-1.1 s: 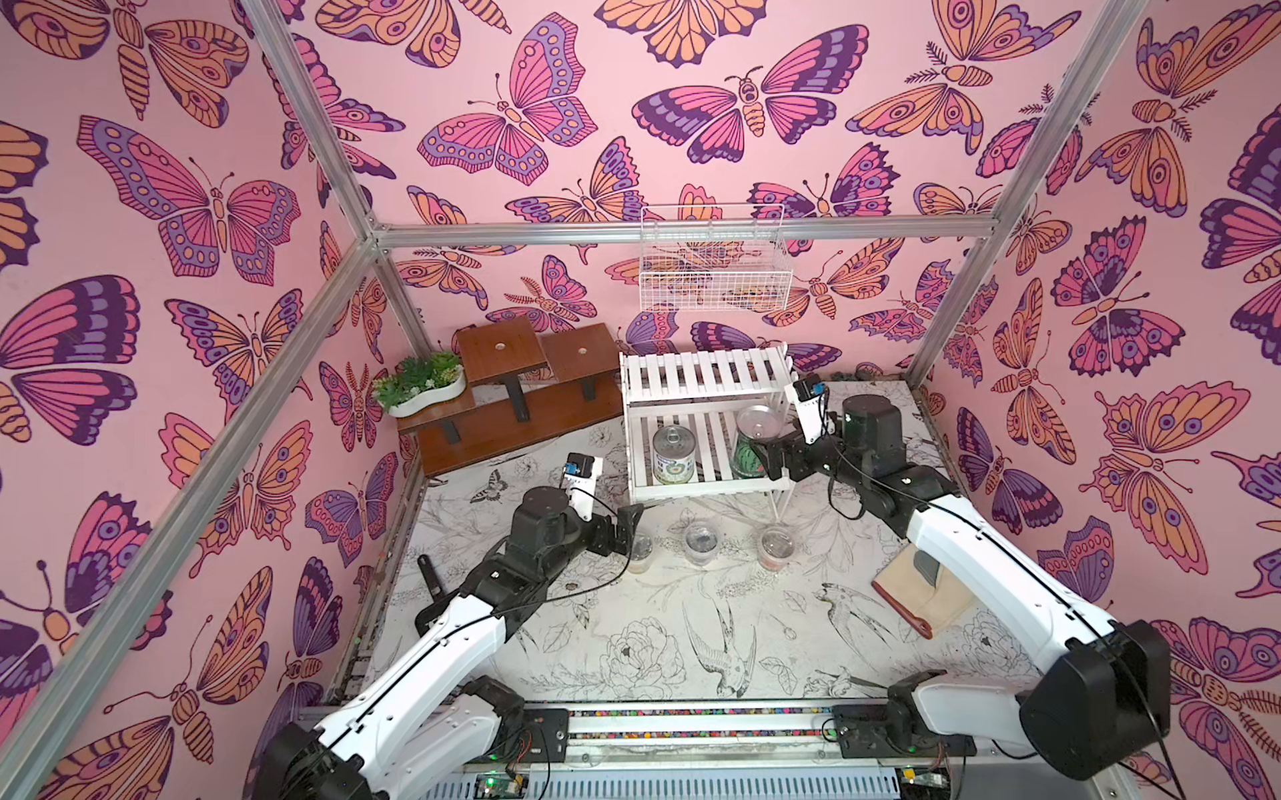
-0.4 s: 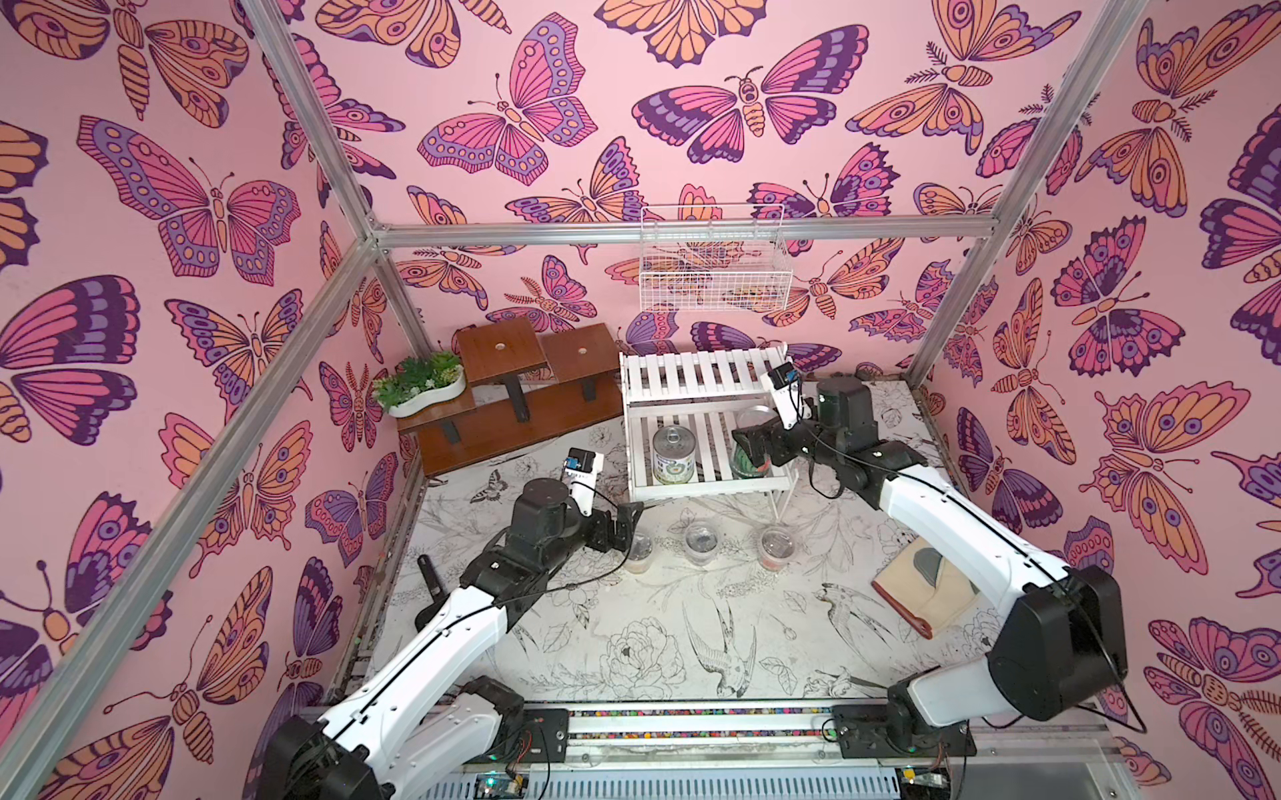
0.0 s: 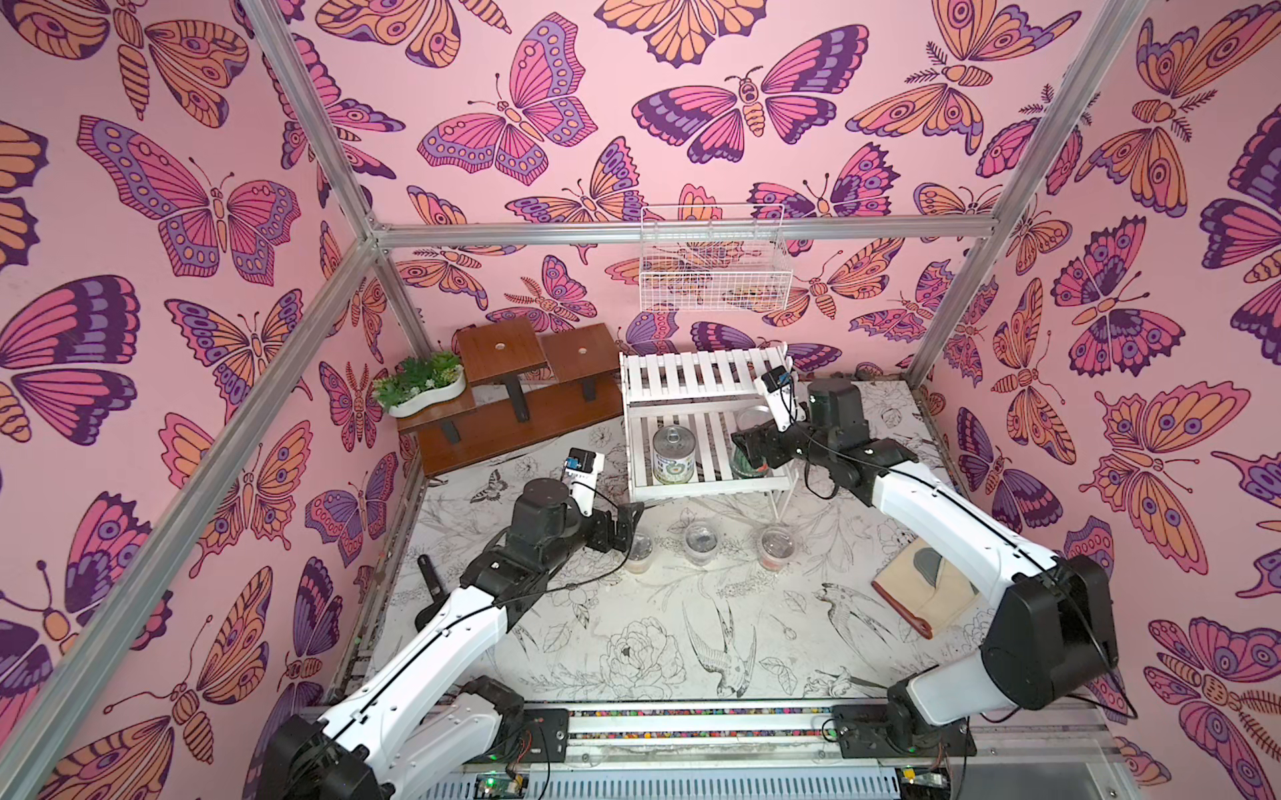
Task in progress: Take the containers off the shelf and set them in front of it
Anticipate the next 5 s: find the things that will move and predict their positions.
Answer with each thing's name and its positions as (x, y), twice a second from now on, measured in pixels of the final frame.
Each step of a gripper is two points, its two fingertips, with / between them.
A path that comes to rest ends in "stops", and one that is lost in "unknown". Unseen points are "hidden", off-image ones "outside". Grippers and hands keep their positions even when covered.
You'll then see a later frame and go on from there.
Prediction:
clear jar with green label: (755, 442) (753, 443) (762, 461) (771, 527) (782, 570) (785, 580) (787, 586) stops
robot's left gripper: (595, 492)/(642, 506) (595, 492)/(642, 506) (597, 494)/(644, 509) (604, 487)/(649, 503) (605, 483)/(651, 499) (605, 480)/(651, 497) (607, 480)/(652, 498) (617, 468)/(662, 488) (647, 452)/(692, 476) (652, 441)/(699, 463) (651, 440)/(697, 460)
robot's right gripper: (732, 437)/(769, 418) (735, 437)/(767, 420) (740, 445)/(772, 423) (754, 527)/(785, 500) (765, 569)/(799, 544) (769, 573)/(805, 553) (770, 579)/(806, 561) (767, 580)/(814, 560) (772, 561)/(822, 541) (780, 549)/(833, 530) (785, 545)/(839, 526)

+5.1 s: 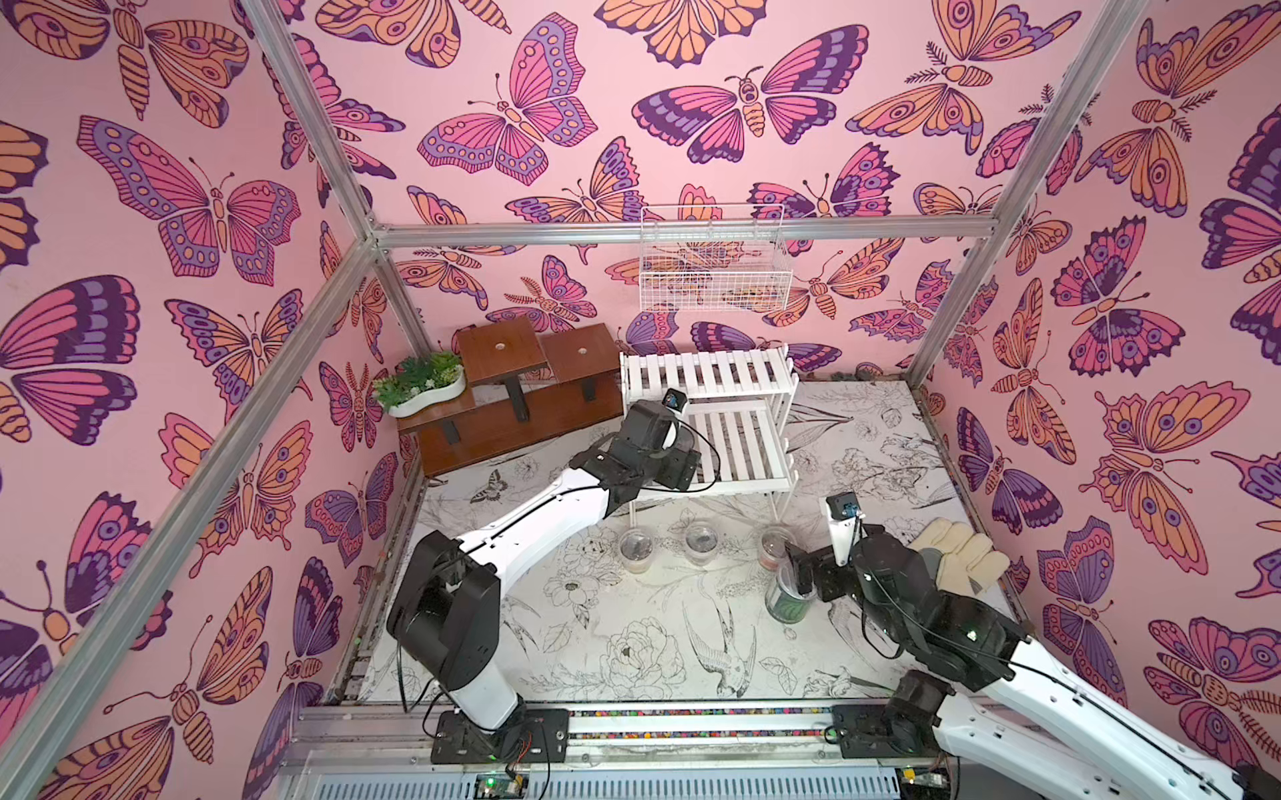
clear jar with pale purple label: (675, 454) (675, 454) (680, 472) (701, 531) (707, 565) (706, 575) stops
robot's left gripper: (654, 441)/(695, 459) (661, 442)/(697, 459) (668, 453)/(704, 476) (691, 511)/(722, 542) (702, 545)/(730, 580) (699, 551)/(727, 584) (694, 555)/(722, 587) (692, 555)/(722, 590) (689, 542)/(726, 583) (654, 487)/(700, 520) (554, 460)/(607, 470)
robot's right gripper: (786, 545)/(840, 526) (790, 543)/(845, 524) (798, 539)/(854, 521) (801, 540)/(858, 523) (803, 542)/(859, 524) (804, 538)/(860, 520) (800, 536)/(857, 517) (798, 536)/(854, 517) (799, 526)/(855, 509) (829, 484)/(883, 485) (849, 467)/(902, 474)

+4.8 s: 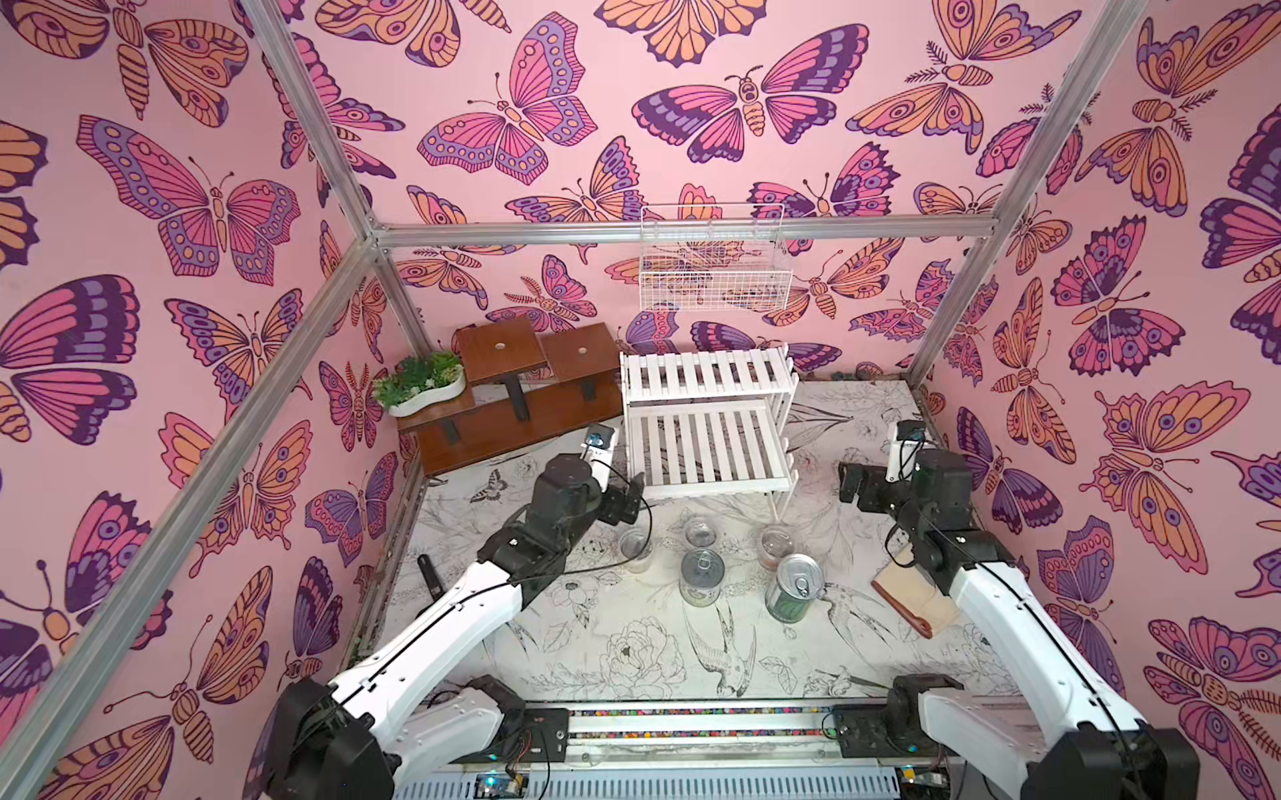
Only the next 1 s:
robot's left gripper: (590, 457)/(642, 476) (514, 485)/(565, 484) (484, 499)/(534, 489)
robot's right gripper: (841, 467)/(893, 471) (849, 494)/(901, 501) (850, 486)/(903, 492)

